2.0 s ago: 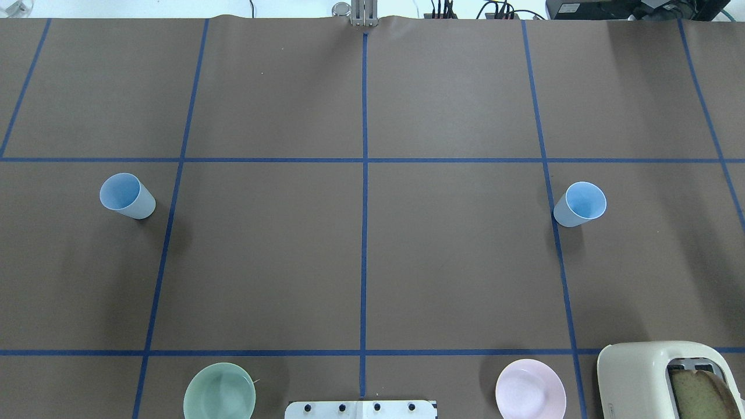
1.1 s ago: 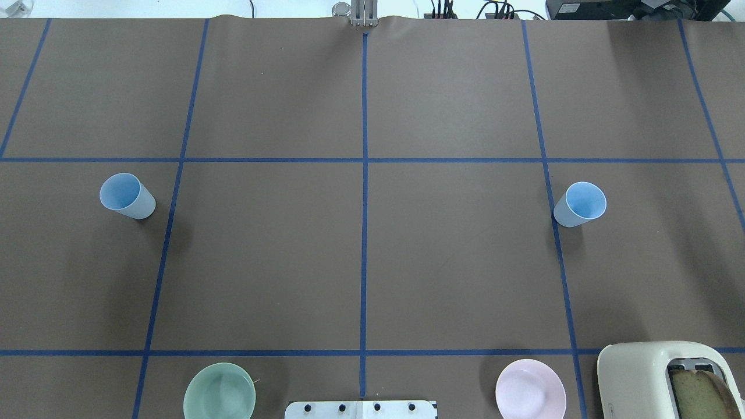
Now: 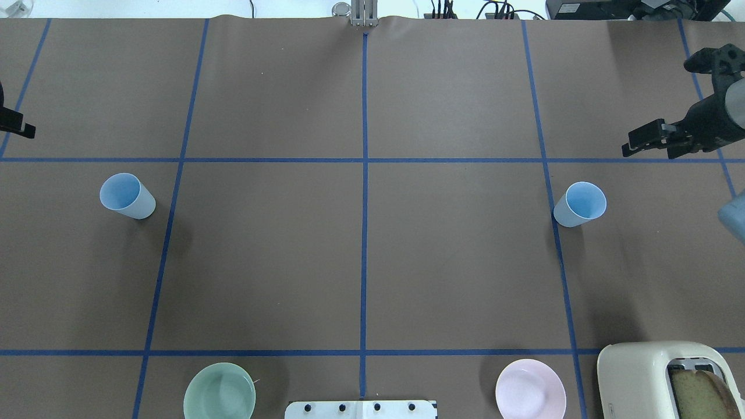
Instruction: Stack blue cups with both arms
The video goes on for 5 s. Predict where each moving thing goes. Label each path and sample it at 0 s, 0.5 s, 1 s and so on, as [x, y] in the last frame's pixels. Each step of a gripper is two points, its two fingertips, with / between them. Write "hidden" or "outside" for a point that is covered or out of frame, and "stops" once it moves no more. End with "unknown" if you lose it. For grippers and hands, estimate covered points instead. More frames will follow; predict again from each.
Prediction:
robot's left gripper: outside/[32, 134] [24, 158]/[67, 158] [63, 177]/[104, 178] [78, 188]/[119, 189] [80, 190]/[121, 191] [80, 190]/[121, 191] [82, 191]/[121, 193] [89, 192]/[120, 193] [100, 191]/[119, 191] [111, 191]/[112, 191] [119, 190]/[120, 190]
robot's right gripper: [624, 152]/[667, 154] [605, 171]/[648, 171] [602, 174]/[644, 173] [601, 176]/[643, 175] [597, 181]/[639, 180] [591, 195]/[633, 191] [590, 201]/[631, 197] stops

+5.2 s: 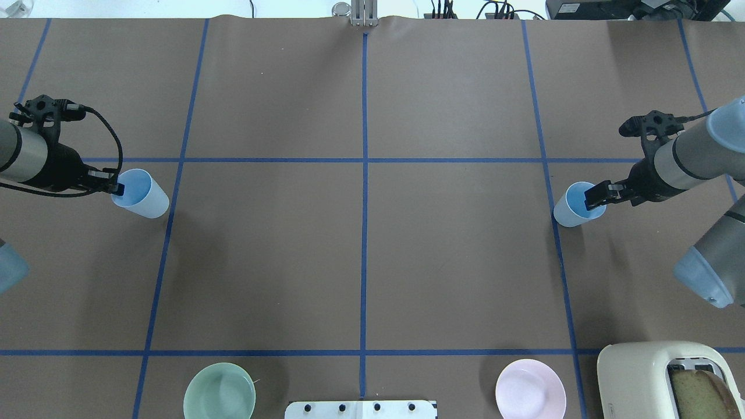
light blue cup: [140, 193] [141, 192] [147, 188] [168, 174] [258, 185] [328, 206] [353, 208] [361, 212] [362, 216] [363, 218] [368, 218]
light blue cup: [580, 204] [580, 204] [574, 199] [561, 190] [527, 167] [496, 148] [478, 146] [474, 148] stops
robot's left gripper: [121, 190]/[122, 190] [122, 189]/[123, 189] [126, 186]/[127, 186] [149, 172]/[150, 172] [239, 181]/[240, 180] [312, 208]/[313, 208] [335, 206]/[336, 205] [342, 213]/[343, 213] [343, 216]/[344, 216] [344, 219]/[345, 219] [350, 220]/[351, 220]
robot's right gripper: [589, 206]/[630, 201] [586, 205]/[626, 201] [587, 200]/[602, 199] [577, 189]/[578, 189] [545, 168]/[547, 168] [514, 147]/[516, 148] [495, 148]/[497, 149] stops

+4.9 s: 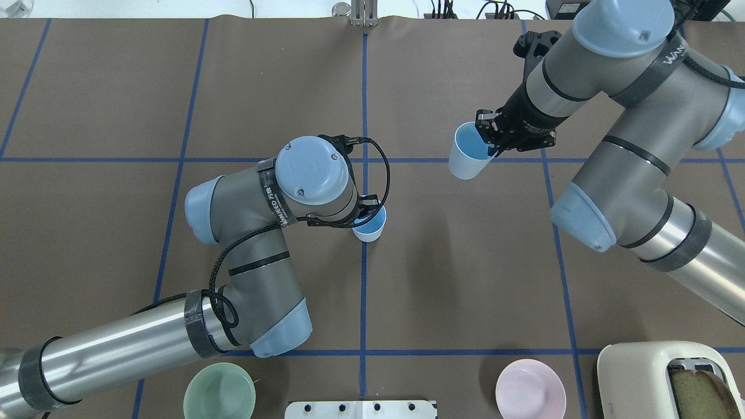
light blue cup: [471, 150] [471, 150] [470, 151] [447, 160] [402, 168] [379, 177] [370, 194] [369, 203] [369, 205] [369, 207] [368, 212]
robot's left gripper: [349, 220]/[350, 219] [349, 221]/[353, 220] [329, 219]/[371, 211] [257, 187]/[306, 182] [135, 146]/[184, 149] [58, 138]/[103, 145] [42, 134]/[84, 140] stops
robot's right gripper: [491, 152]/[493, 152] [491, 152]/[493, 152] [491, 152]/[492, 152] [470, 161]/[472, 161] [423, 173]/[424, 173] [398, 179]/[399, 180] [390, 201]/[392, 202] [390, 209]/[391, 209] stops

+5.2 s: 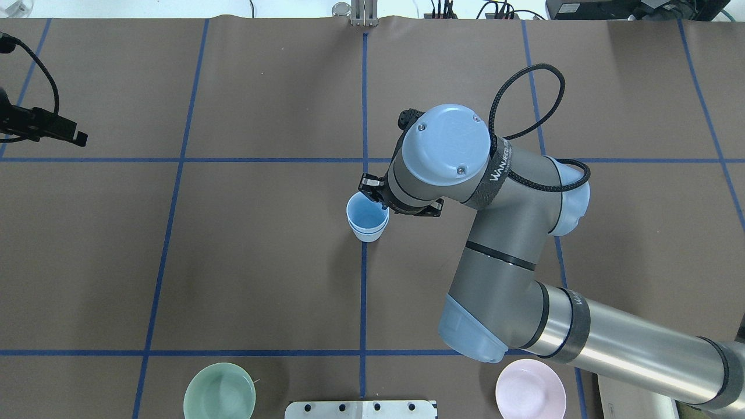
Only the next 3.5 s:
robot's left gripper: [40, 135]/[83, 141] [40, 135]/[83, 140] [18, 123]/[62, 129] outside/[4, 121] outside outside outside outside
robot's right gripper: [387, 205]/[396, 208] [377, 193]/[416, 206] [428, 150]/[476, 157] [526, 116]/[573, 115] [649, 101]/[695, 95] outside outside outside

